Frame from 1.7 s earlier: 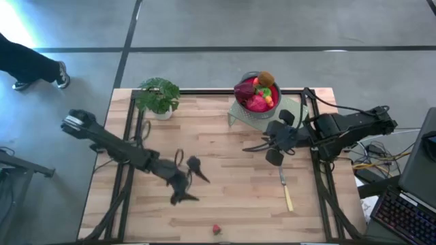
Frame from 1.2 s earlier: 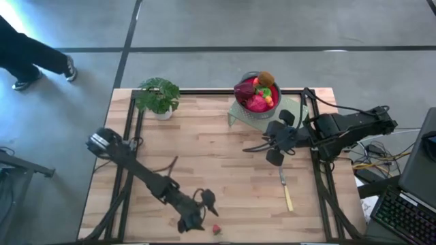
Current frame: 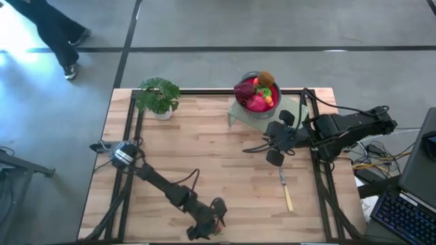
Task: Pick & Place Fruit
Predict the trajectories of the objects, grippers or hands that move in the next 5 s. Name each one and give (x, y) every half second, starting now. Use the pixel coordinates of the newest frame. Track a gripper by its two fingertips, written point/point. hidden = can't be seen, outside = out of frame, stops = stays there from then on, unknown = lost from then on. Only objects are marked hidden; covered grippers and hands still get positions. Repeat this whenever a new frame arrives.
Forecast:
small red strawberry: (217, 230) (217, 230) (217, 230) (217, 230) (217, 230) (217, 230) (217, 230) (217, 230) (217, 229) (216, 227) (216, 221)
robot's left gripper: (225, 227)/(210, 240) (224, 225)/(212, 237) (223, 226)/(213, 235) (222, 227)/(215, 234) (221, 228)/(215, 233) (221, 227)/(215, 234) (221, 227)/(215, 234) (223, 227)/(215, 234) (221, 228)/(216, 233) (219, 225)/(214, 231) (218, 222)/(214, 228)

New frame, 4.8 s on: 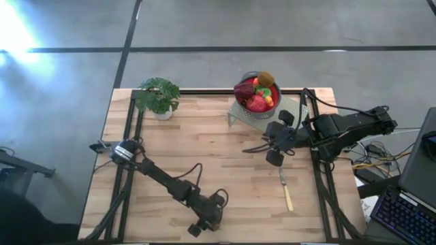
small red strawberry: (216, 225) (216, 215) (216, 204) (217, 194) (216, 189) (217, 186) (218, 178) (225, 169) (235, 169) (242, 167) (244, 168)
robot's left gripper: (219, 224)/(214, 231) (218, 218)/(215, 224) (218, 204)/(215, 211) (220, 192)/(217, 199) (221, 187)/(217, 194) (221, 185)/(218, 191) (223, 176)/(221, 183) (229, 166)/(227, 174) (241, 165)/(239, 173) (248, 165)/(247, 173) (248, 165)/(247, 173)
robot's right gripper: (262, 139)/(263, 136) (261, 140)/(262, 135) (262, 139)/(262, 136) (259, 133)/(259, 133) (252, 139)/(252, 139) (243, 154)/(243, 153) (240, 179)/(241, 170) (239, 184)/(240, 170) (239, 184)/(238, 170) (239, 177)/(240, 166) (239, 175)/(240, 169)

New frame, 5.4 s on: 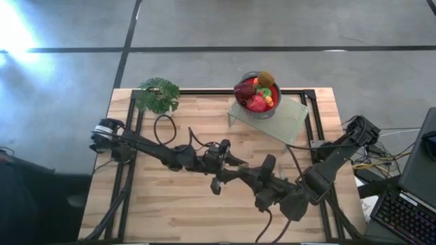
small red strawberry: (243, 168) (243, 171) (244, 172) (245, 174) (245, 174) (245, 175) (245, 175) (245, 174) (247, 169) (253, 158) (260, 147)
robot's left gripper: (248, 165)/(247, 173) (248, 166)/(247, 175) (249, 168)/(248, 179) (250, 167)/(249, 178) (250, 167)/(249, 178) (250, 167)/(249, 178) (250, 169)/(249, 180) (250, 167)/(249, 178) (251, 164)/(250, 174) (251, 164)/(250, 176) (253, 164)/(250, 186)
robot's right gripper: (239, 174)/(240, 170) (244, 187)/(247, 175) (244, 185)/(245, 176) (245, 183)/(245, 178) (245, 182)/(245, 179) (245, 182)/(247, 172) (245, 179)/(249, 167) (245, 177)/(247, 173) (245, 174)/(245, 174) (245, 174)/(245, 174) (256, 156)/(256, 156)

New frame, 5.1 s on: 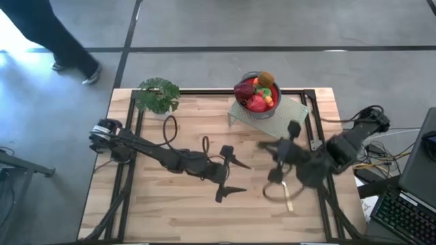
small red strawberry: (262, 145) (262, 112) (262, 91) (259, 91) stops
robot's left gripper: (251, 167)/(248, 189) (247, 178)/(242, 198) stops
robot's right gripper: (259, 147)/(259, 147) (265, 105)/(265, 104) (267, 87)/(267, 87) (262, 86)/(262, 86) (262, 89)/(262, 89) (262, 90)/(262, 89) (260, 91)/(264, 88) (260, 94)/(265, 89) (268, 117)/(270, 115) (276, 160)/(278, 158) (292, 187)/(296, 185)

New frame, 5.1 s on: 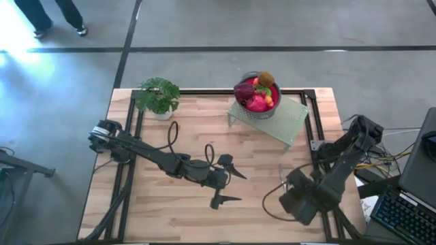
knife with cream handle: (286, 189) (286, 189) (285, 189) (285, 189) (274, 195) (282, 193) (289, 168) (295, 142) (290, 129) (286, 120) (284, 117)
robot's right gripper: (292, 191)/(297, 187) (286, 206)/(294, 200) (286, 207)/(293, 203) (284, 209)/(290, 204) (285, 211)/(287, 209) (291, 208)/(293, 206) (300, 191)/(303, 189) (302, 164)/(305, 163) (290, 148)/(293, 148) (285, 137)/(288, 137) (284, 133)/(287, 133)

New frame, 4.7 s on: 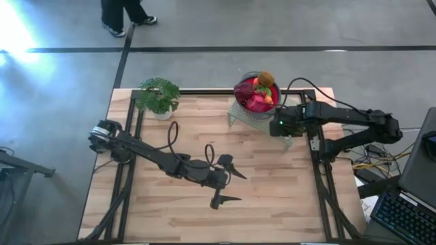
robot's left gripper: (246, 178)/(242, 199) (246, 178)/(242, 199) (246, 178)/(242, 199) (246, 178)/(242, 199) (246, 178)/(242, 199) (236, 173)/(231, 192) (212, 153)/(208, 174) (190, 146)/(186, 166) (181, 146)/(178, 165) (177, 143)/(175, 162) (173, 142)/(172, 160)
robot's right gripper: (284, 134)/(287, 134) (283, 133)/(287, 133) (282, 131)/(290, 131) (285, 122)/(290, 121) (280, 109)/(280, 109) (267, 123)/(267, 123) (264, 137)/(264, 137) (270, 140)/(270, 140) (274, 141)/(274, 141) (270, 144)/(270, 144) (269, 147)/(269, 147)

